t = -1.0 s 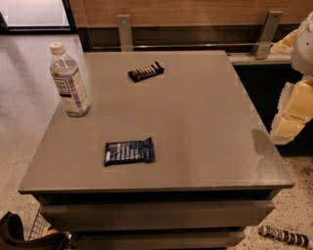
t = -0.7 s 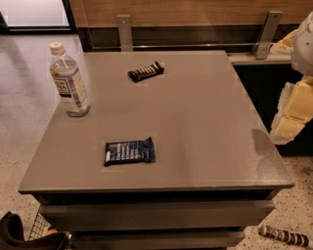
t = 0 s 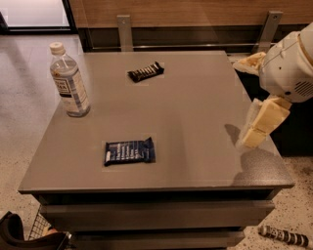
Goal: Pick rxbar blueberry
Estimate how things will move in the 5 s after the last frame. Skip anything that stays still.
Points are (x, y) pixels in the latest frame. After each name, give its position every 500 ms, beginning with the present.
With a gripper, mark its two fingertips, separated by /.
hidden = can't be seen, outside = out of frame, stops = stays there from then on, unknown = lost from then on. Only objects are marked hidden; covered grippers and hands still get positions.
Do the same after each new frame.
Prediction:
robot gripper: (234, 65)/(241, 147) (206, 73)/(211, 150) (180, 82)/(183, 158) (161, 92)/(163, 166) (153, 98)/(154, 169) (145, 105)/(145, 172) (134, 110)/(135, 177) (126, 118)/(130, 182) (119, 132)/(127, 183) (117, 141)/(122, 175) (117, 145)/(119, 170)

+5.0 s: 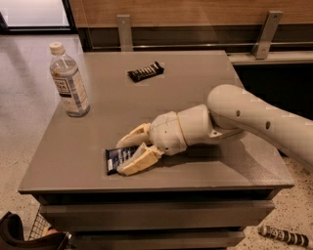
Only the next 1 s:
blue RXBAR blueberry bar: (130, 157) (130, 149) (131, 128)
robot gripper: (117, 145)/(119, 170) (117, 138)/(120, 163) (117, 117)/(120, 142)

